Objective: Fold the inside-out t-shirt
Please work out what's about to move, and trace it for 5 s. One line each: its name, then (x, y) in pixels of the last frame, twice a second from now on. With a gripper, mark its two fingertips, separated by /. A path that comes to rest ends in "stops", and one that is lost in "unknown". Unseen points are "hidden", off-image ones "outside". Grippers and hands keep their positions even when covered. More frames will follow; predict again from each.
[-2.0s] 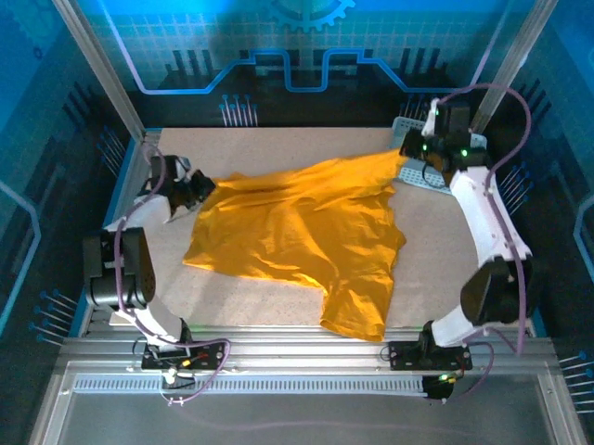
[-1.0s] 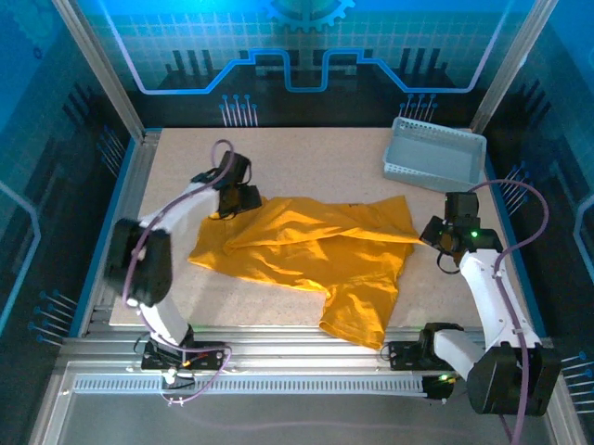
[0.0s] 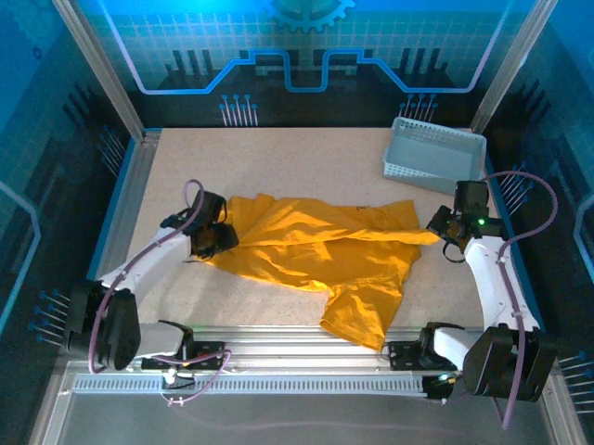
yellow t-shirt: (321, 255) (321, 255) (322, 254) (328, 244) (351, 205) (343, 195) (314, 171) (318, 146) (323, 152) (317, 157) (311, 161)
robot's left gripper: (215, 247)/(231, 240) (230, 250)/(238, 246) (233, 250)/(236, 249) (224, 201)/(224, 201) (178, 158)/(178, 158) (128, 157)/(129, 157) (175, 144)/(176, 144) (119, 121)/(120, 121) (125, 65)/(125, 65) (134, 96)/(134, 96) (75, 112)/(75, 112)
robot's right gripper: (443, 226)/(443, 226) (441, 226)/(442, 226) (441, 226)/(441, 226) (457, 184)/(458, 184) (547, 74)/(547, 74) (569, 66)/(570, 66) (442, 87)/(443, 88) (528, 34)/(528, 34) (476, 67)/(477, 67) (474, 73)/(475, 73) (561, 67)/(561, 67)

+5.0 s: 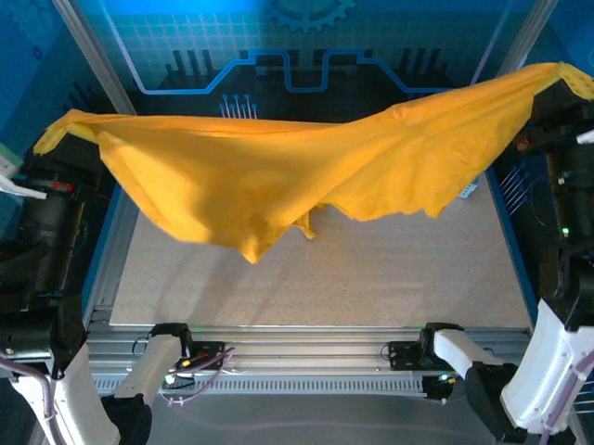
yellow t-shirt: (311, 161) (323, 183) (314, 218) (301, 210) (291, 204) (291, 215) (292, 201) (297, 176) (284, 176) (282, 215) (281, 205)
robot's left gripper: (76, 112)/(76, 112) (114, 82)/(115, 82) (197, 148)/(197, 147) (202, 122)/(202, 122) (189, 138)/(189, 138) (188, 164)/(188, 164) (152, 139)/(152, 139) (94, 108)/(94, 107) (68, 81)/(69, 81) (174, 132)/(174, 132) (184, 134)/(184, 133)
robot's right gripper: (559, 67)/(560, 67) (555, 14)/(556, 14) (389, 74)/(390, 74) (372, 87)/(372, 87) (360, 108)/(360, 108) (381, 135)/(382, 135) (414, 101)/(415, 101) (525, 71)/(526, 71) outside (375, 71)/(375, 71) (351, 105)/(351, 105)

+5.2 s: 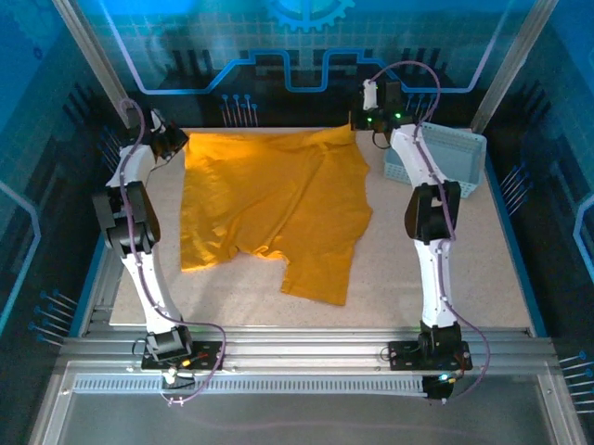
yellow t-shirt: (278, 201) (277, 211) (277, 217) (277, 217) (277, 218) (283, 227) stops
robot's left gripper: (184, 139)/(184, 139) (180, 172)/(180, 172) (171, 199)/(180, 184) (186, 241)/(199, 222) (188, 252)/(198, 235) (177, 257)/(188, 239) (166, 264)/(182, 238) (160, 279)/(175, 252) (159, 282)/(172, 255) (165, 286)/(178, 266) (167, 278)/(173, 270)
robot's right gripper: (352, 117)/(352, 117) (364, 145)/(364, 145) (357, 182)/(374, 185) (346, 235)/(364, 237) (350, 251)/(360, 253) (373, 253)/(373, 253) (375, 258)/(391, 262) (371, 298)/(386, 302) (376, 295)/(377, 296) (373, 275)/(373, 275) (374, 267)/(374, 268)

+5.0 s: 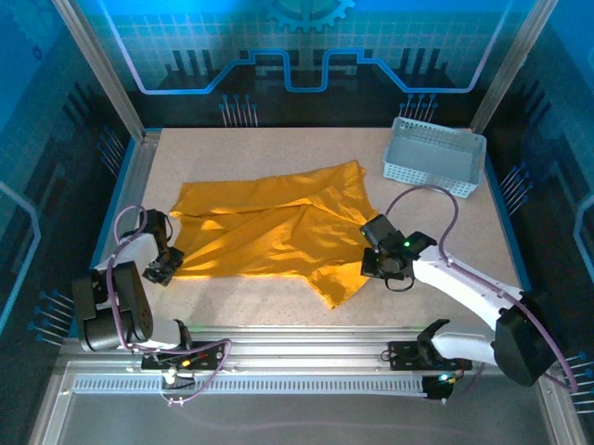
yellow t-shirt: (284, 230) (283, 222) (280, 207) (280, 204) (278, 204) (275, 203) (274, 204) (274, 207) (280, 213) (289, 220) (295, 227)
robot's left gripper: (167, 278)/(173, 270) (174, 252)/(175, 250) (176, 207)/(176, 205) (171, 204)/(180, 189) (177, 208)/(191, 191) (190, 220)/(205, 203) (188, 220)/(202, 202) (186, 225)/(201, 206) (198, 240)/(214, 221) (202, 247)/(223, 226) (229, 253)/(242, 244)
robot's right gripper: (374, 268)/(374, 268) (382, 239)/(382, 239) (363, 167)/(364, 167) (346, 155)/(355, 157) (352, 186)/(369, 189) (343, 196)/(367, 198) (340, 196)/(363, 198) (345, 198)/(354, 199) (369, 204)/(370, 204) (383, 181)/(383, 181) (323, 187)/(323, 187)

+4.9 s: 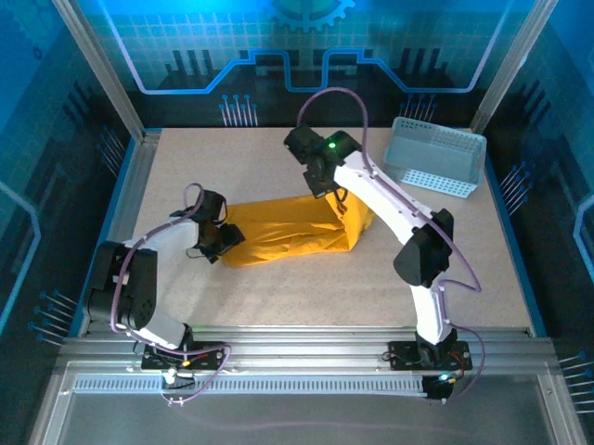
yellow t-shirt: (297, 225) (286, 233) (275, 238) (269, 241) (269, 240) (294, 244) (311, 248) (313, 249) (313, 248) (315, 245) (316, 243)
robot's left gripper: (222, 254)/(239, 242) (245, 261)/(254, 254) (229, 269)/(237, 262) (209, 269)/(219, 259) (216, 260)/(227, 251) (257, 219)/(265, 215) (270, 204)/(289, 202) (276, 225)/(295, 227) (283, 220)/(283, 220) (268, 212)/(281, 211) (289, 205)/(310, 210)
robot's right gripper: (333, 182)/(333, 182) (285, 203)/(286, 203) (246, 228)/(247, 228) (227, 231)/(244, 225) (293, 202)/(311, 197) (314, 253)/(330, 249) (319, 251)/(340, 249) (310, 218)/(328, 215) (321, 213)/(321, 212) (334, 200)/(342, 200) (331, 201)/(343, 201)

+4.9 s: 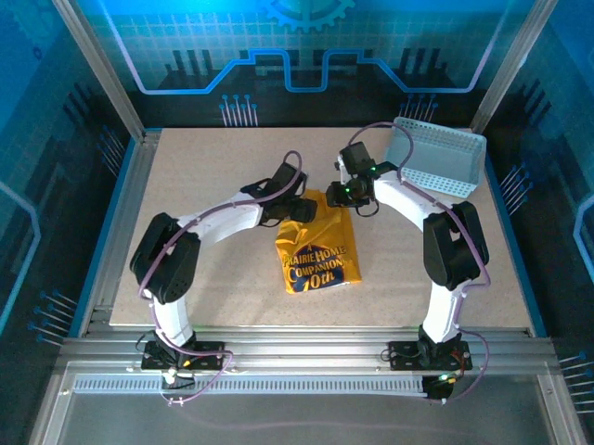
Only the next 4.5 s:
yellow t-shirt: (316, 243) (316, 242) (315, 239) (310, 229) (310, 229) (310, 228) (309, 225) (310, 220) stops
robot's left gripper: (287, 205)/(309, 210) (294, 212)/(300, 214) (279, 192)/(280, 192) (260, 199)/(274, 194) (265, 190)/(287, 189) (275, 190)/(283, 191) (268, 175)/(271, 174) (266, 182)/(278, 179) (254, 195)/(274, 189) (271, 194)/(280, 190)
robot's right gripper: (331, 201)/(343, 201) (329, 205)/(341, 204) (337, 200)/(337, 200) (338, 186)/(349, 187) (330, 186)/(344, 184) (333, 189)/(335, 189) (338, 180)/(339, 180) (336, 167)/(343, 166) (334, 188)/(349, 188) (326, 184)/(335, 184)

